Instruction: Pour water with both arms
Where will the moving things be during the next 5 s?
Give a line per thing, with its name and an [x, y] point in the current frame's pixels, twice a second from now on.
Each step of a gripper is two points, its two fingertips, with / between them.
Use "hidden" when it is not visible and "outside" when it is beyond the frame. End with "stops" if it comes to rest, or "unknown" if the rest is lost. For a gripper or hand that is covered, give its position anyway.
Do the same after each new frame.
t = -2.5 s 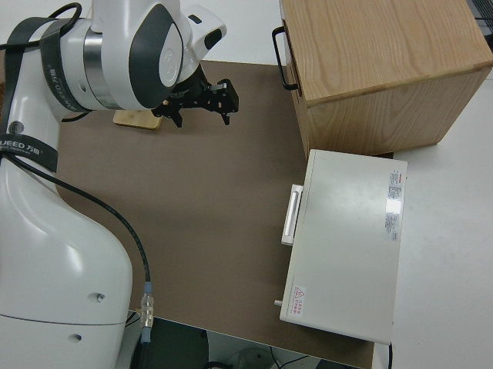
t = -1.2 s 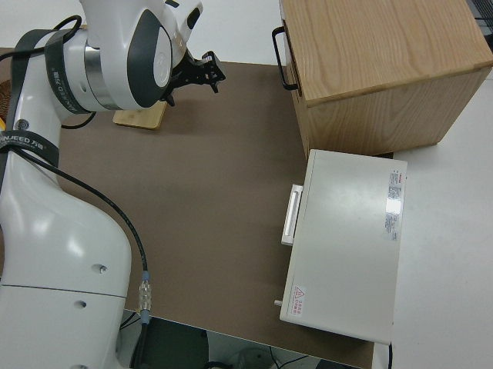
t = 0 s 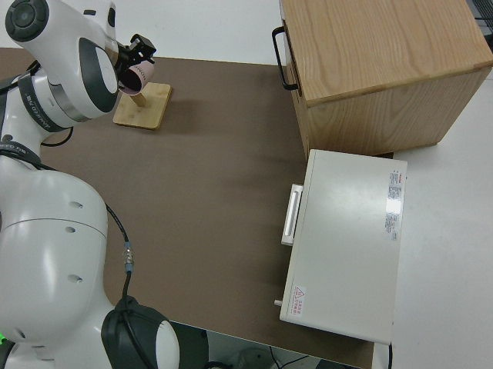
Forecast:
robot's right gripper: [151, 61]/[123, 84] [151, 66]/[127, 89] [148, 68]/[125, 92] [145, 70]/[125, 91] [144, 69]/[127, 88] [147, 70]/[133, 84] [145, 70]/[140, 76] [146, 71]/[142, 75] [146, 68]/[145, 69] stops

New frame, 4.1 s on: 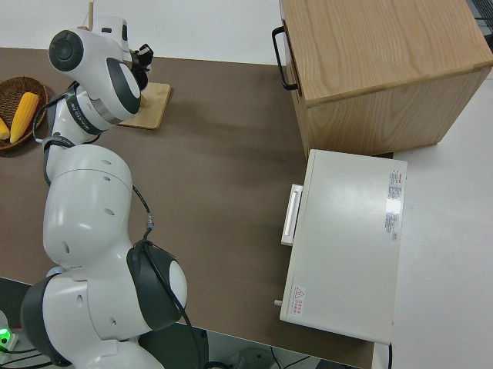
pink mug: [135, 75] [135, 75] [135, 75] [134, 75] [134, 75] [136, 76] [141, 77] [150, 75] [160, 74] [169, 73] [181, 82]
robot's right gripper: [146, 68]/[145, 69] [146, 68]/[145, 69] [146, 68]/[144, 69] [145, 68]/[144, 69] [145, 68]/[144, 69] [146, 70]/[144, 71] [152, 70]/[150, 71] [158, 69]/[156, 70] [167, 67]/[165, 68] [181, 62]/[179, 63] [202, 64]/[200, 65]

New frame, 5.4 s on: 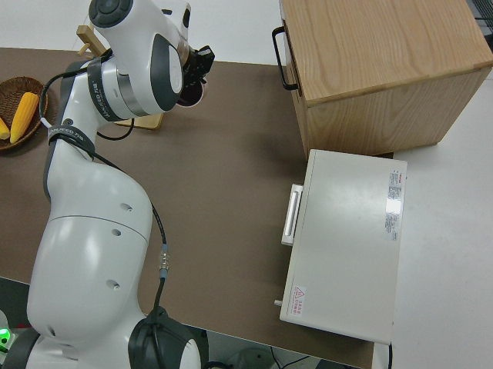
pink mug: [190, 89] [164, 108] [126, 116] [88, 122] [69, 129] [49, 136] [41, 141] [49, 143] [55, 145] stops
robot's right gripper: [203, 81]/[201, 82] [181, 111]/[179, 111] [142, 123]/[140, 122] [83, 131]/[82, 130] [36, 140]/[35, 138] [28, 147]/[27, 145] [31, 151]/[30, 150] [41, 151]/[41, 150] [50, 156]/[50, 154] [52, 157]/[51, 154] [54, 164]/[47, 142]

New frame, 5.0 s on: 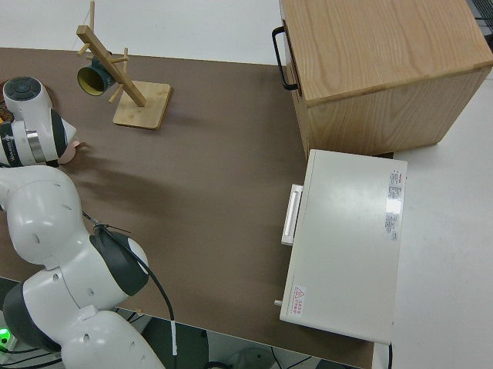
robot's left gripper: outside outside outside outside [6, 163]/outside [15, 168]/outside [19, 170]/[4, 167] [20, 171]/[5, 166] stops
robot's right gripper: [54, 164]/[47, 142] [58, 161]/[50, 135] [61, 144]/[48, 119] [96, 129]/[69, 116] [149, 116]/[115, 116] [202, 121]/[166, 121] [220, 122]/[182, 119] [220, 121]/[180, 118] [223, 113]/[182, 109] [220, 110]/[178, 106] [217, 110]/[175, 106]

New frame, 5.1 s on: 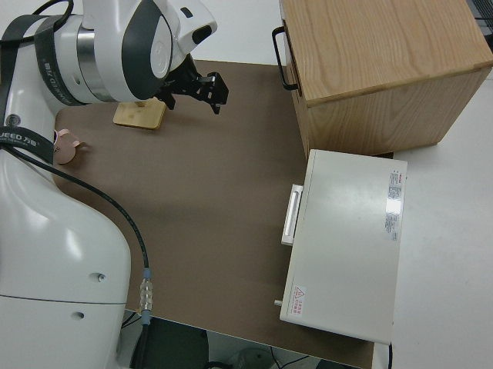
robot's left gripper: [22, 170]/[7, 164] [22, 173]/[7, 167] [22, 173]/[7, 167] [21, 174]/[6, 168] [18, 174]/[4, 168] [18, 173]/[3, 166] [18, 172]/[3, 166] [18, 172]/[3, 166] [18, 171]/[3, 165] [15, 169]/outside [11, 162]/outside

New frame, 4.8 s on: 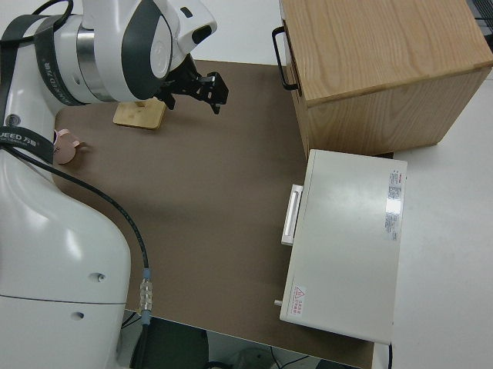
robot's left gripper: [12, 165]/outside [16, 161]/outside [2, 161]/outside outside outside outside outside outside outside outside outside

